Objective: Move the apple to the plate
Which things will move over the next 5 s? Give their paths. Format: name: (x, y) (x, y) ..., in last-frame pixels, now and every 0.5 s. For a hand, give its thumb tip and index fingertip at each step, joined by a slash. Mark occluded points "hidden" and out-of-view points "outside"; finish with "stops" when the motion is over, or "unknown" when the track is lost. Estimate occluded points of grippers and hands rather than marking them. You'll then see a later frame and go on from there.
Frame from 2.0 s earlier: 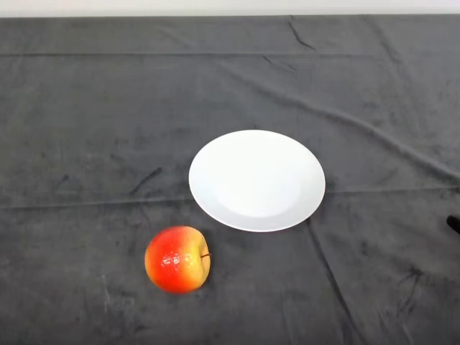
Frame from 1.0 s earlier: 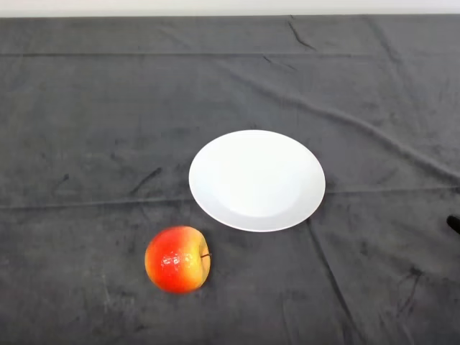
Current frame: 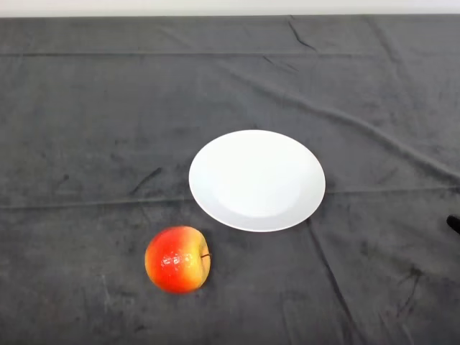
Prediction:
red and yellow apple: (178, 259) (178, 259) (178, 259) (178, 259) (178, 259) (178, 259) (178, 259) (178, 257) (178, 238) (170, 188) (183, 174)
left robot hand: outside outside outside (59, 190)/(0, 54) (98, 241)/(49, 91) (134, 288)/(116, 142) (156, 310)/(157, 168) (190, 312)/(192, 170) (201, 270)/(218, 213) (193, 222)/(210, 162) (209, 204)/(219, 149)

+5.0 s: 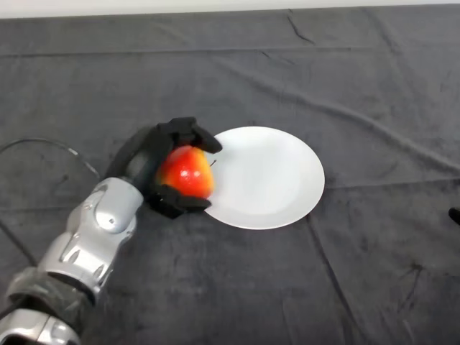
red and yellow apple: (183, 174) (224, 181) (226, 184) (223, 180) (220, 167) (218, 148) (222, 151) (217, 159) (219, 149) (219, 153) (221, 157)
left robot hand: (209, 204)/(219, 149) (245, 213)/(261, 160) (243, 221)/(249, 104) (224, 188)/(201, 50) (119, 145)/(13, 10) outside outside outside outside outside outside

